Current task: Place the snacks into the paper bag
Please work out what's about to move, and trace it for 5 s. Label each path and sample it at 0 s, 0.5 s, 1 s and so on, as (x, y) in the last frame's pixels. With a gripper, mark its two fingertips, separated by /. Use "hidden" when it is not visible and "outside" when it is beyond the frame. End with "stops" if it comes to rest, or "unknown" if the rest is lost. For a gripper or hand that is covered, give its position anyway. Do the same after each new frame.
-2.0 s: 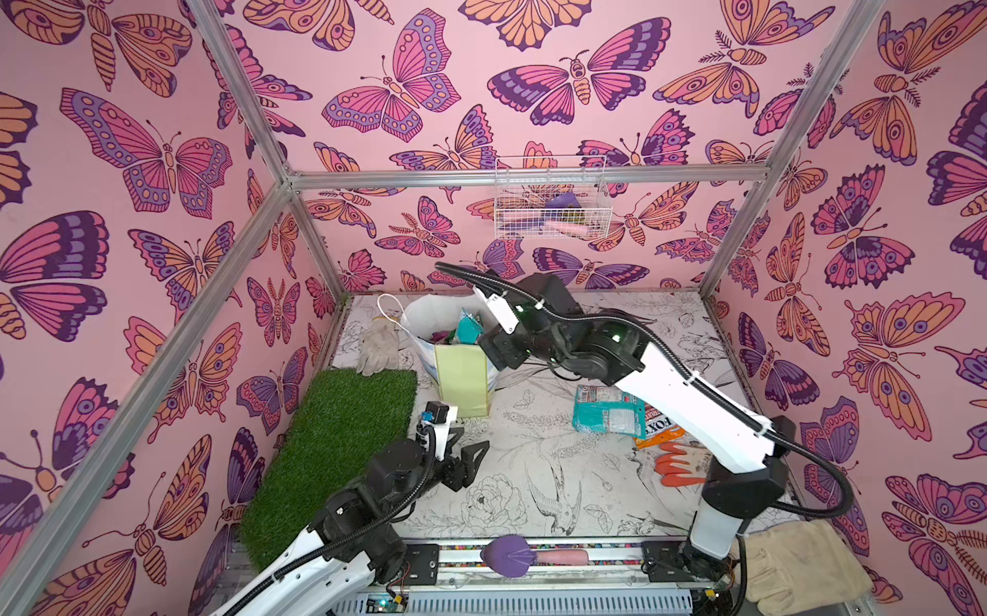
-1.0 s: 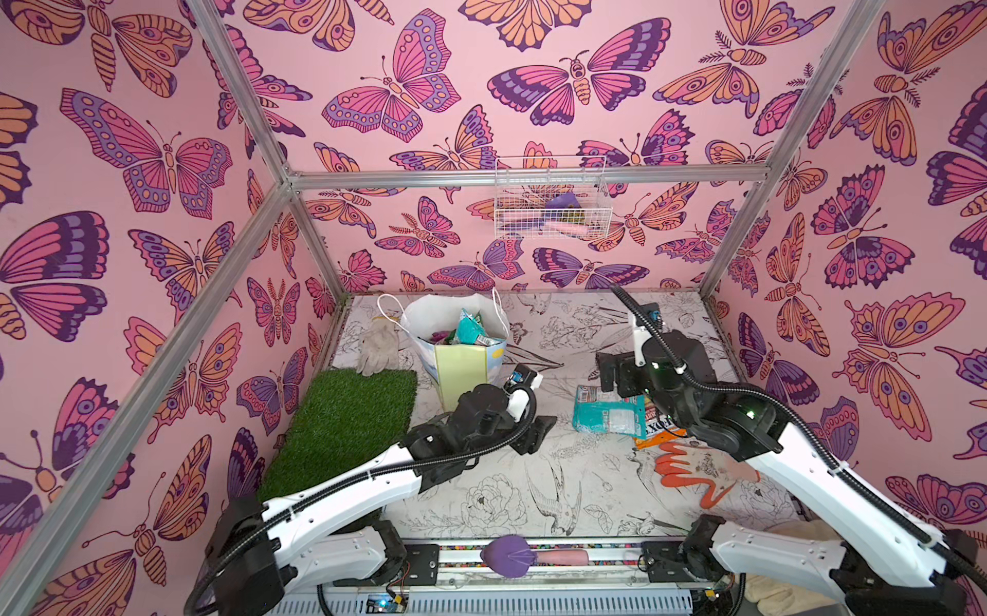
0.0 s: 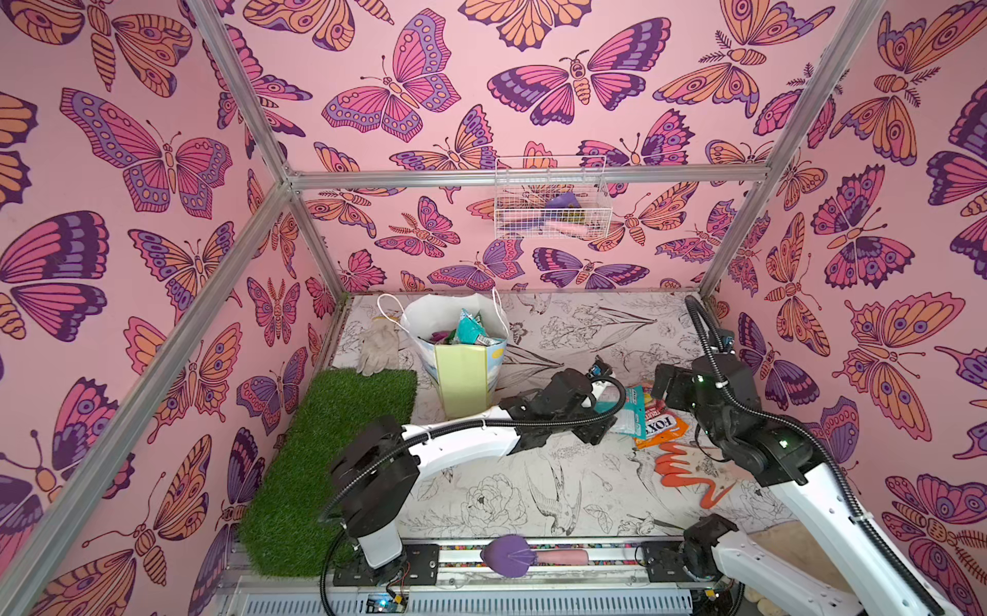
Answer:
teal snack packet: (609, 411) (609, 411) (609, 411) (609, 411) (609, 410) (608, 409) (607, 408) (601, 409) (603, 405) (605, 394) (607, 378)
left gripper: (615, 419)/(598, 402) (634, 437)/(618, 416) (622, 437)/(612, 417) (617, 435)/(611, 416) (614, 432)/(611, 413) (610, 428)/(609, 414) (606, 424)/(606, 416) (597, 425)/(597, 417) (591, 421)/(591, 413) (584, 412)/(582, 405) (576, 400)/(574, 392)
right gripper: (654, 385)/(660, 365) (672, 393)/(685, 368) (671, 396)/(683, 368) (669, 396)/(682, 370) stops

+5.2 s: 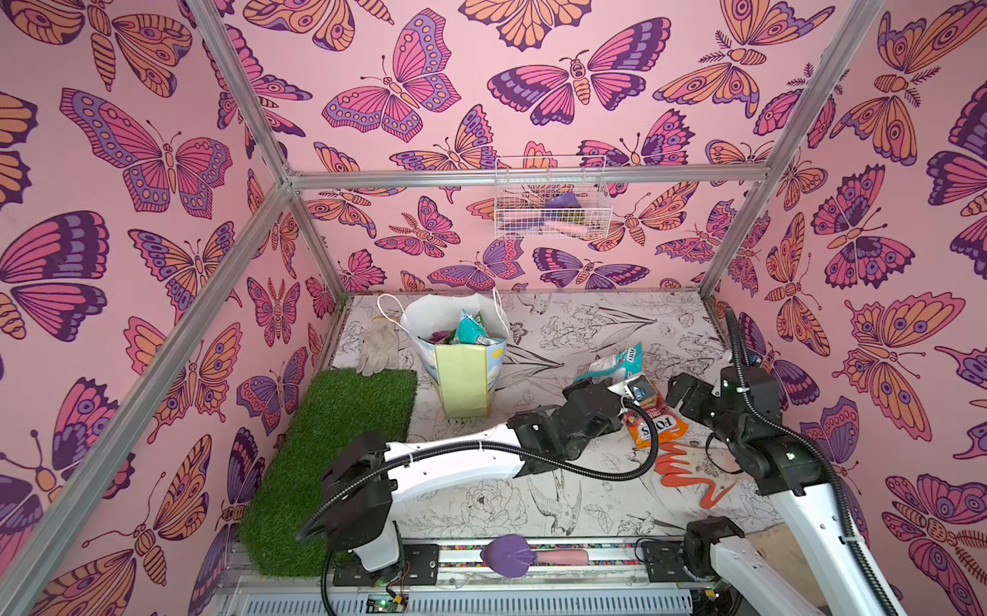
teal snack packet: (608, 373) (594, 340) (566, 314) (527, 291) (495, 279) (468, 277) (441, 280) (441, 294) (443, 303) (446, 315) (446, 317)
left gripper: (574, 396)/(571, 388) (564, 363)/(560, 357) (555, 339)/(549, 334) (526, 318)/(519, 315) (496, 307)/(490, 305) (471, 304)/(465, 303) (446, 303)/(440, 303) (447, 314)/(441, 314) (448, 321)/(442, 321) (450, 330)/(444, 330) (453, 330)/(442, 330)
right gripper: (666, 402)/(677, 376) (663, 402)/(672, 376) (660, 402)/(668, 376) (658, 403)/(664, 377) (656, 403)/(662, 377) stops

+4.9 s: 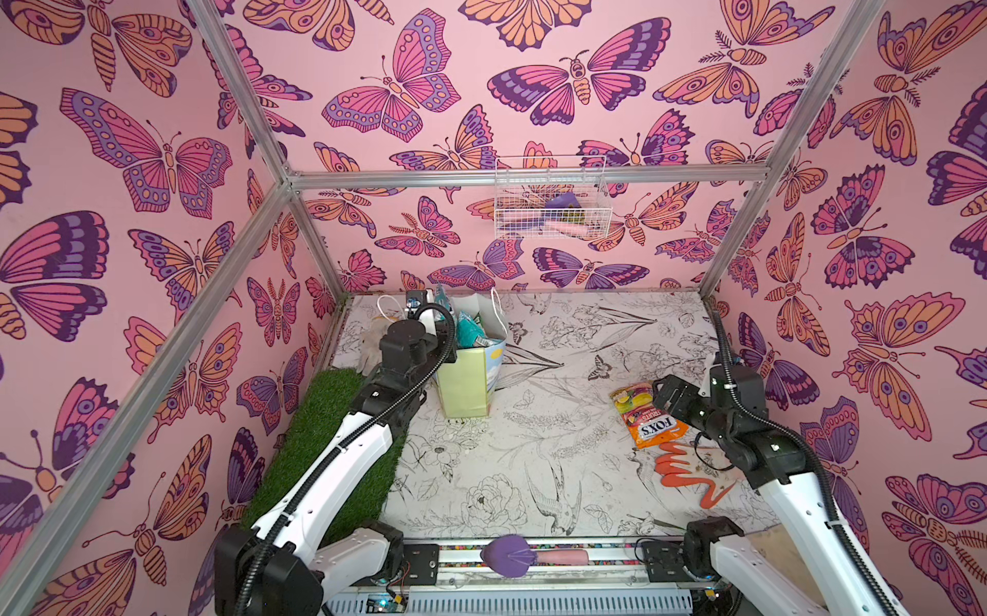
left gripper: (452, 331)/(443, 331) (458, 325)/(438, 325) (466, 294)/(441, 293) (470, 326)/(447, 323) (470, 320)/(447, 319) (467, 322)/(443, 320) (463, 326)/(437, 325) (460, 332)/(434, 331) (458, 339)/(431, 337) (457, 346)/(429, 345) (453, 352)/(426, 350)
right gripper: (652, 403)/(657, 380) (652, 403)/(655, 380) (651, 403)/(655, 380) (651, 403)/(654, 382) (648, 403)/(652, 382) (643, 406)/(650, 383) (642, 409)/(649, 386) (638, 408)/(645, 385) (632, 406)/(639, 385) (633, 408)/(638, 390) (636, 407)/(639, 393)

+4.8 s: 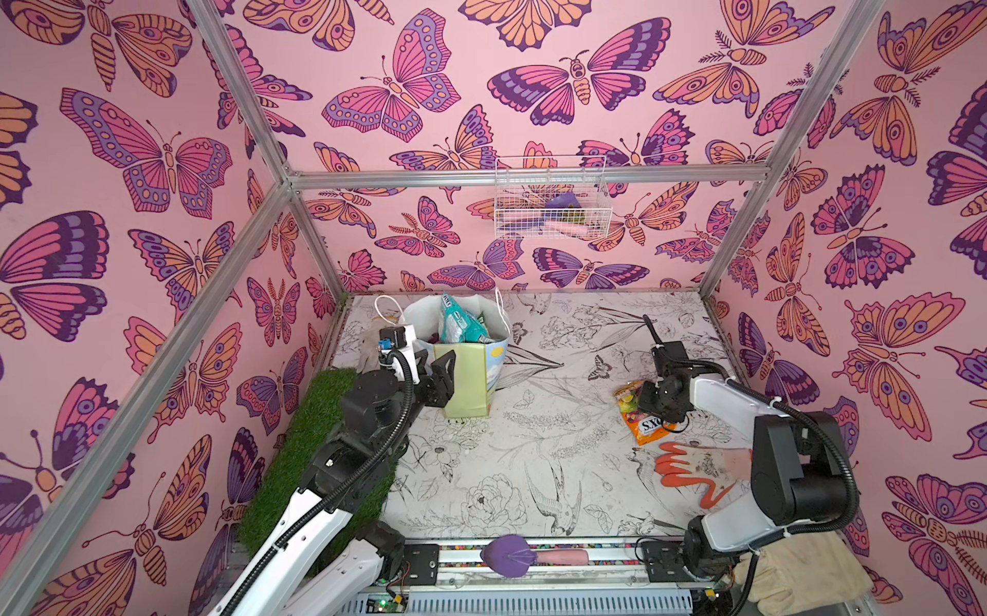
orange Fox's candy packet: (646, 411) (644, 409) (641, 407) (635, 402) (627, 390) (620, 374) (612, 364) (598, 341) (577, 323) (556, 311) (539, 305)
left gripper: (455, 351)/(427, 350) (452, 353)/(424, 352) (450, 357)/(422, 355) (449, 361)/(421, 359) (447, 368)/(419, 366) (443, 377)/(415, 375) (443, 381)/(415, 380) (444, 384)/(416, 383) (447, 391)/(419, 390) (451, 399)/(423, 397) (453, 404)/(425, 403)
right gripper: (637, 408)/(640, 393) (635, 404)/(638, 394) (632, 401)/(633, 394) (630, 398)/(631, 390) (626, 389)/(627, 382) (620, 378)/(621, 370) (615, 368)/(616, 361) (604, 344)/(605, 337) (583, 326)/(584, 318) (563, 314)/(564, 306) (548, 310)/(549, 302)

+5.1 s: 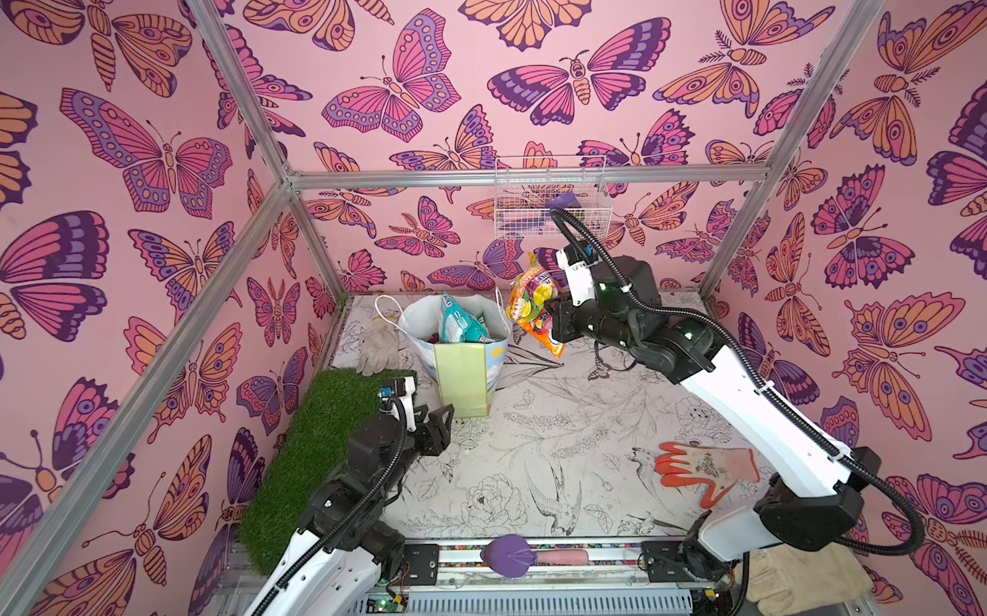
orange Fox's candy packet: (535, 303) (514, 300) (493, 293) (478, 292) (460, 291) (438, 289) (415, 292) (403, 296) (409, 306) (417, 314) (422, 320)
right gripper: (544, 310)/(546, 302) (523, 303)/(524, 296) (504, 295)/(506, 288) (487, 294)/(489, 286) (469, 292)/(471, 285) (447, 290)/(448, 283) (423, 292)/(425, 285) (410, 298)/(411, 291) (415, 309)/(415, 301) (422, 309)/(419, 294) (433, 311)/(424, 285)

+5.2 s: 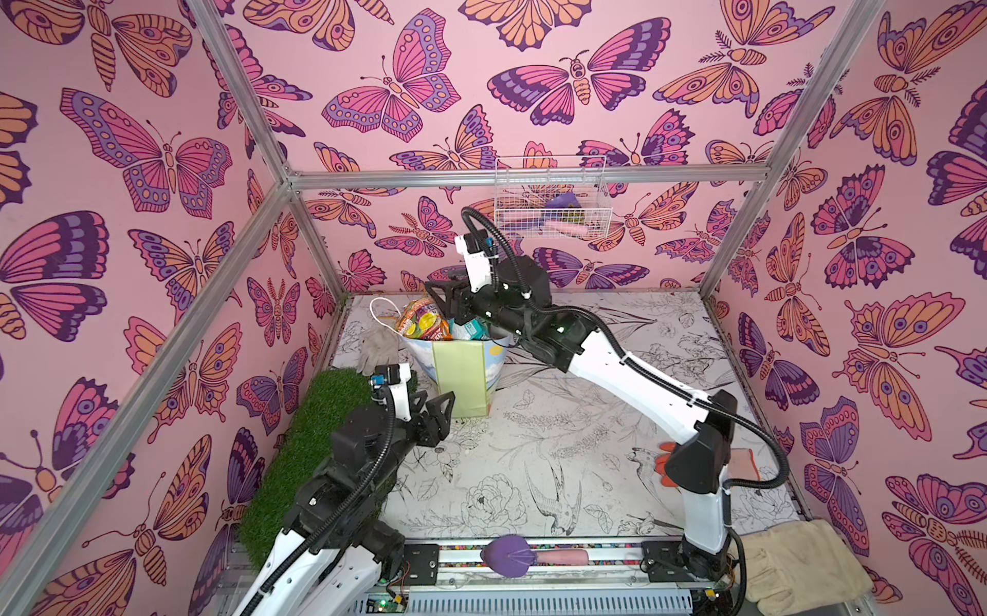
teal snack packet: (464, 323) (466, 322) (466, 322) (466, 322) (471, 320) (483, 316) (502, 324) (514, 337) stops
orange Fox's candy packet: (424, 322) (424, 322) (424, 322) (424, 322) (430, 319) (445, 311) (468, 318) (483, 325) stops
white and green paper bag: (456, 353) (456, 353) (456, 353) (456, 353) (460, 352) (468, 349) (487, 353) (494, 354) stops
left gripper: (455, 393)/(426, 391) (444, 352)/(418, 350) (411, 326)/(394, 316) (383, 321)/(380, 300) (394, 309)/(395, 293) (432, 285)/(431, 278) (462, 285)/(460, 280) (475, 287)/(473, 282) (481, 291)/(479, 287) stops
right gripper: (438, 313)/(426, 282) (474, 305)/(459, 274) (500, 308)/(488, 283) (498, 309)/(490, 293) (484, 302)/(482, 295) (483, 292)/(482, 286) (488, 295)/(488, 291) (496, 306)/(496, 301) (500, 304)/(500, 299) (507, 302)/(507, 297) (509, 302)/(509, 297)

